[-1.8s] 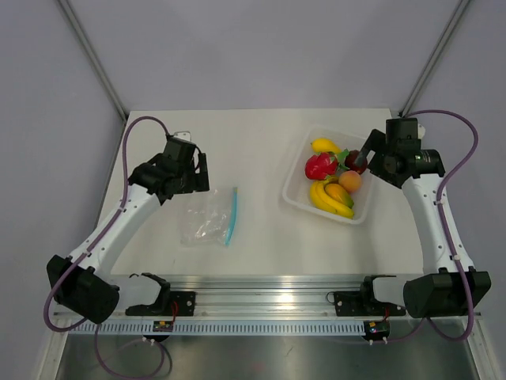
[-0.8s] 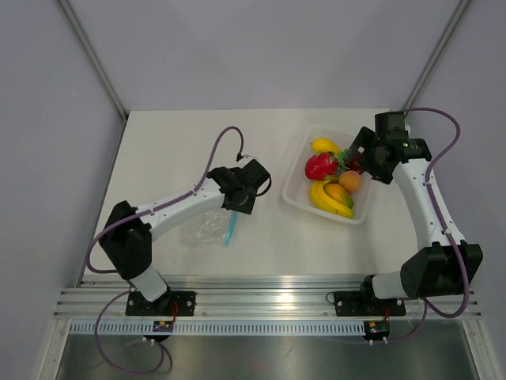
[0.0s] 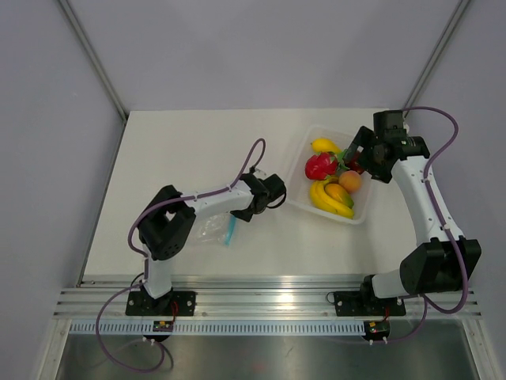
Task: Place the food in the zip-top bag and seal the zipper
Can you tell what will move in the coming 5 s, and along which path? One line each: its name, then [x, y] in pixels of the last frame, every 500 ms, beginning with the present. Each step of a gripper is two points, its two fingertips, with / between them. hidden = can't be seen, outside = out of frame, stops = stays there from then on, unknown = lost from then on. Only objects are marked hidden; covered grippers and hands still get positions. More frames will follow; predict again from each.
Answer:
clear zip-top bag with blue zipper: [210, 217] [206, 216] [218, 212] [249, 199] [260, 193] [261, 190] [259, 186] [256, 184] [253, 182] [250, 180] [249, 180]
robot's left gripper: [224, 208]/[235, 214] [223, 210]/[230, 214] [228, 208]/[228, 208] [255, 178]/[255, 178] [261, 177]/[261, 177] [251, 173]/[251, 173] [244, 173]/[244, 173] [247, 169]/[247, 169] [244, 164]/[244, 164] stops
robot's right gripper: [347, 161]/[372, 175] [347, 162]/[372, 176] [345, 161]/[370, 175] [291, 156]/[315, 164] [270, 177]/[285, 181] [286, 180]/[286, 180] [287, 188]/[287, 188] [291, 176]/[310, 179] [317, 181]/[337, 185] [311, 191]/[329, 192] [314, 194]/[321, 194]

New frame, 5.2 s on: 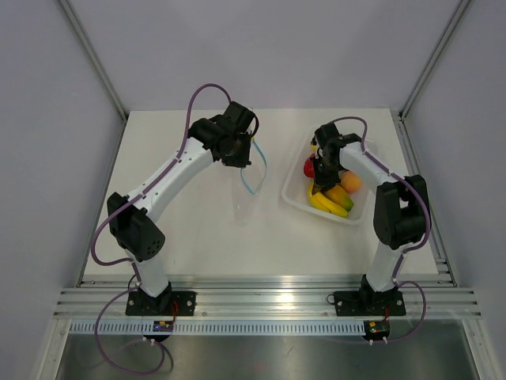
clear zip-top bag with blue zipper: [249, 180] [250, 180] [261, 185] [271, 185] [271, 185] [274, 184] [277, 186] [278, 190] [279, 189] [279, 183] [277, 187]
yellow banana bunch: [324, 199] [324, 189] [317, 163] [308, 140] [292, 136] [291, 157] [292, 166] [293, 180] [297, 179] [296, 169] [294, 174]
robot's left gripper: [244, 165]/[244, 165] [246, 165]/[246, 165] [260, 169]/[260, 169] [268, 169]/[268, 169] [270, 168]/[270, 168] [276, 168]/[276, 168] [279, 166]/[279, 166] [285, 164]/[285, 164] [289, 163]/[289, 163] [287, 163]/[287, 163] [285, 164]/[285, 164]
robot's right gripper: [317, 193]/[318, 193] [318, 179]/[320, 179] [318, 150]/[320, 151] [313, 127]/[315, 129] [298, 124]/[300, 126] [297, 147]/[299, 149] [295, 158]/[297, 159] [293, 171]/[295, 172] [299, 166]/[301, 168] [305, 155]/[306, 157] [301, 164]/[302, 166]

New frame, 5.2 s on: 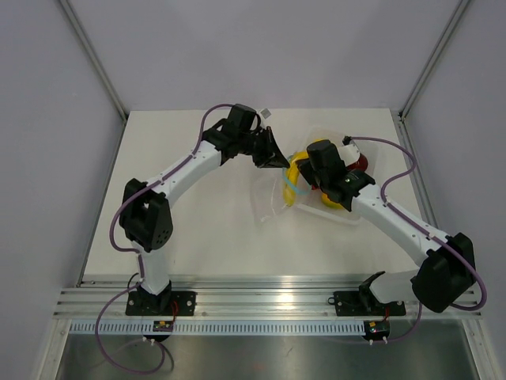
clear zip-top bag with blue zipper: [277, 188] [277, 181] [279, 181] [282, 183] [288, 186] [299, 192] [293, 190] stops
yellow banana bunch: [293, 177] [288, 171] [285, 174] [283, 181] [286, 188] [296, 194] [288, 188] stops
robot's left gripper: [289, 165]/[289, 165] [289, 157]/[289, 157] [292, 154]/[292, 154] [297, 158]/[297, 158] [301, 157]/[301, 157] [309, 163]/[309, 163] stops
robot's right gripper: [300, 164]/[302, 166] [299, 158]/[301, 160] [288, 162]/[290, 164] [291, 171]/[293, 172] [286, 175]/[289, 177] [296, 177]/[305, 182] [308, 176]/[318, 181] [312, 187]/[319, 194] [310, 194]/[316, 201] [316, 191]/[324, 200] [311, 195]/[313, 197]

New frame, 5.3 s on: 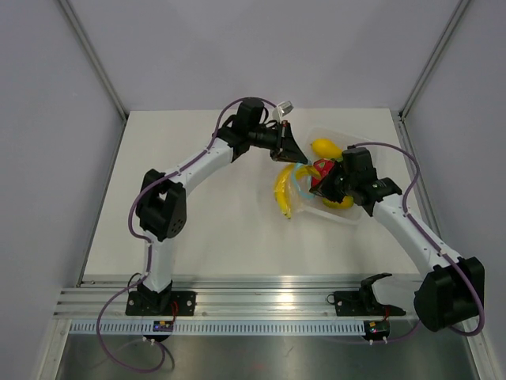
clear zip-top bag with blue zipper: [292, 188] [290, 177] [282, 163] [270, 148] [268, 144] [265, 135] [253, 162] [260, 157] [257, 173] [255, 184] [254, 188]
yellow banana bunch: [288, 186] [289, 180] [284, 166] [270, 152] [271, 147] [265, 139] [249, 169] [260, 164] [254, 181] [252, 191] [252, 195]
robot's left gripper: [307, 160]/[307, 160] [284, 150]/[284, 150] [266, 139]/[266, 139] [271, 124]/[271, 124] [250, 118]/[250, 118] [255, 112]/[255, 112] [252, 133]/[252, 133] [253, 136]/[253, 136] [252, 137]/[252, 137] [246, 164]/[251, 161] [224, 176]/[244, 167]
robot's right gripper: [312, 190]/[312, 190] [310, 161]/[310, 161] [311, 150]/[311, 150] [281, 127]/[281, 127] [291, 128]/[291, 128] [270, 111]/[270, 111] [279, 157]/[279, 157] [274, 143]/[274, 143] [270, 151]/[270, 151] [273, 175]/[273, 175] [267, 174]/[267, 174]

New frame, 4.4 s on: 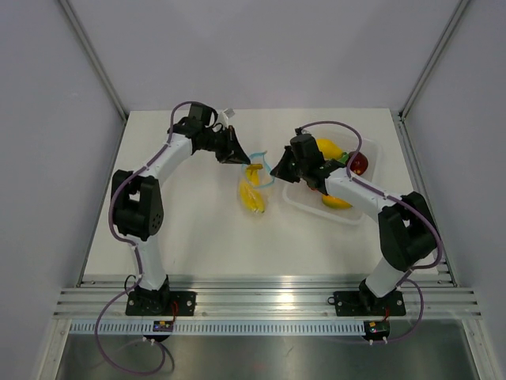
red dragon fruit: [323, 174] [323, 174] [323, 174] [323, 174] [323, 174] [323, 174] [323, 174] [323, 174] [323, 174] [322, 179] [319, 187]
robot's left gripper: [250, 161]/[250, 161] [224, 166]/[244, 158] [237, 189]/[241, 187] [244, 147]/[244, 147] [243, 189]/[243, 189] [249, 172]/[249, 172] stops
robot's right gripper: [273, 172]/[273, 172] [269, 174]/[269, 174] [267, 175]/[267, 175] [268, 144]/[268, 144] [276, 174]/[281, 176] [318, 156]/[335, 163] [325, 183]/[348, 189] [325, 188]/[350, 194] [326, 147]/[347, 155] [319, 171]/[329, 175] [323, 146]/[346, 150]

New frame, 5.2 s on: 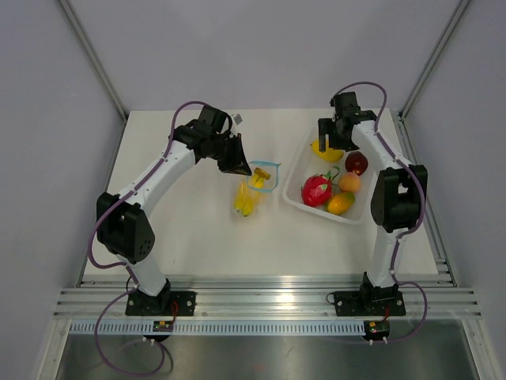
clear zip-top bag with blue zipper: [255, 188] [255, 187] [256, 185] [258, 185] [262, 185] [271, 181] [274, 176] [273, 180] stops
yellow banana bunch: [249, 193] [250, 192] [252, 190] [253, 190] [258, 190] [266, 187] [270, 182] [270, 185] [270, 187] stops
yellow pear-shaped fruit: [327, 150] [329, 154] [331, 157] [330, 157] [316, 145] [308, 151] [304, 154] [300, 157] [294, 161] [286, 169] [285, 177]
robot's left gripper: [251, 173]/[251, 173] [252, 170]/[252, 170] [253, 170]/[253, 170] [255, 170]/[255, 170] [258, 170]/[258, 170] [268, 169]/[268, 169] [276, 155]/[276, 155] [277, 168]/[277, 168] stops
robot's right gripper: [323, 151]/[345, 150] [319, 152]/[337, 142] [317, 154]/[333, 146] [320, 149]/[338, 145] [307, 137]/[323, 144] [297, 147]/[307, 161] [314, 136]/[320, 154] [310, 146]/[314, 165] [303, 142]/[309, 160] [288, 155]/[297, 171] [285, 163]/[296, 178]

